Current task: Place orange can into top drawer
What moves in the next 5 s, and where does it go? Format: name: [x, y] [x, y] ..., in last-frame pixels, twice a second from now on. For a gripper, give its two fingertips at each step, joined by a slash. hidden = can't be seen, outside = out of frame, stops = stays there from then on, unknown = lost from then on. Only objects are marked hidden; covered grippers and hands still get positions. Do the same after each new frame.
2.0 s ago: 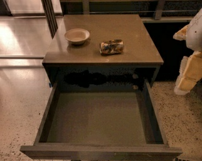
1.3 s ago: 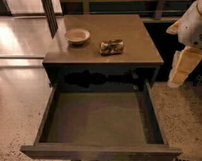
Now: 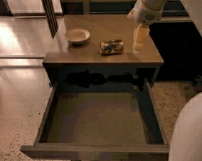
robot gripper: [136, 53]/[128, 17] [131, 53]/[121, 18] [126, 52]/[115, 19] [122, 54]/[110, 23] [119, 58]/[108, 29] [117, 60]/[107, 32] [117, 61]/[107, 33] [115, 59]/[108, 39] [113, 56]/[109, 43] [113, 55]/[110, 44] [114, 56]/[111, 44]

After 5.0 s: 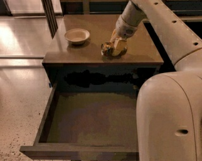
orange can: [114, 49] [120, 45] [122, 49] [121, 58] [121, 66] [117, 88] [115, 96] [105, 109] [100, 117] [98, 121] [98, 121]
robot gripper: [114, 56]/[111, 44] [119, 52]/[116, 40] [121, 57]/[117, 44] [120, 66]/[117, 53] [119, 74]/[116, 60] [116, 96]/[113, 82] [114, 103]/[112, 89] [104, 116]/[103, 104] [99, 125]/[98, 113] [98, 129]/[96, 116] [97, 128]/[96, 116]

